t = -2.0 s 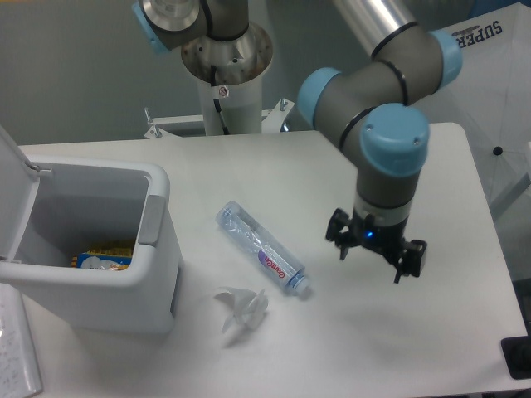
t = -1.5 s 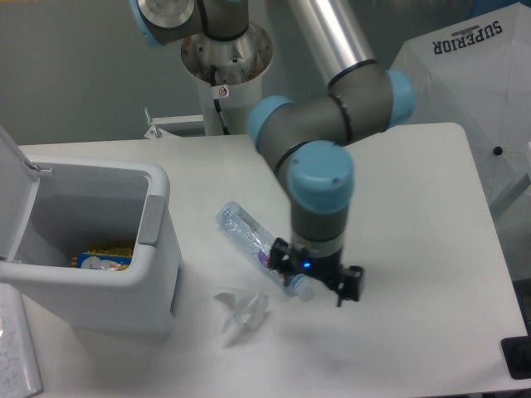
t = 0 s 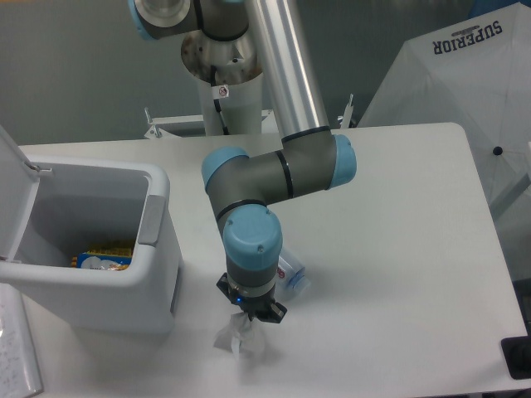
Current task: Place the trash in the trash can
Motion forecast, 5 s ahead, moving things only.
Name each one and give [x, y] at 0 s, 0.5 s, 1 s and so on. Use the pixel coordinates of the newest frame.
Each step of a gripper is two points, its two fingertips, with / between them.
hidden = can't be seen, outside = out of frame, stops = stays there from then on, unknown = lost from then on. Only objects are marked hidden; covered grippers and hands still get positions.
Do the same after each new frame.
crumpled white plastic wrapper: [241, 335] [244, 334] [247, 333] [191, 289] [120, 231] [90, 216] [116, 247] stops
gripper: [251, 315]/[251, 315] [259, 314]/[259, 314] [261, 311]/[261, 311] [232, 288]/[232, 288] [138, 206]/[138, 206] [107, 193]/[92, 183] [130, 196]/[76, 160] [284, 222]/[223, 200] [329, 243]/[275, 234] [338, 281]/[291, 290] [331, 279]/[289, 297]

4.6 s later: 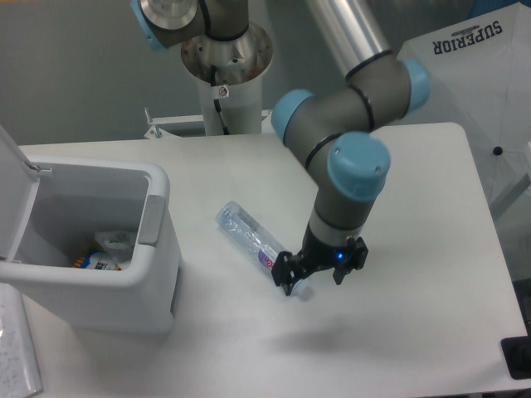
clear plastic water bottle: [261, 249] [261, 249] [261, 249] [261, 249] [261, 249] [260, 249] [260, 249] [260, 249] [259, 249] [259, 252] [264, 263]
gripper: [336, 282]/[289, 292] [333, 279]/[291, 298] [337, 283]/[298, 305] [330, 282]/[296, 303] [312, 292]/[300, 300] [308, 295]/[305, 298] [333, 282]/[299, 304] [331, 279]/[296, 303] [315, 284]/[297, 297] [305, 292]/[305, 292] [317, 312]/[317, 312]

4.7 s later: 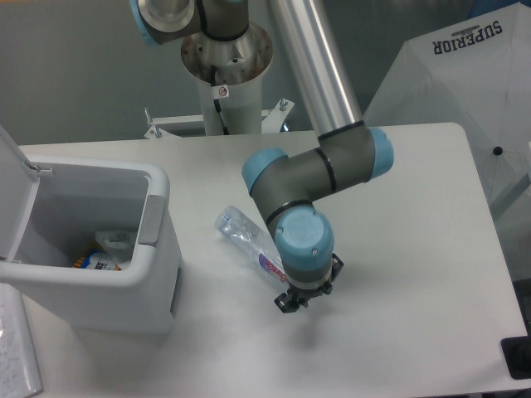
clear plastic water bottle: [260, 255] [267, 270] [261, 290] [202, 264] [114, 223] [57, 229] [59, 235] [69, 237] [67, 251] [65, 258] [65, 258]
gripper: [310, 295]/[310, 295] [322, 322]/[322, 322] [315, 352]/[315, 352] [204, 308]/[204, 308] [84, 261]/[84, 261] [5, 270]/[5, 270] outside [34, 275]/outside [167, 284]/[96, 246] [338, 285]/[266, 270] [366, 297]/[309, 281]

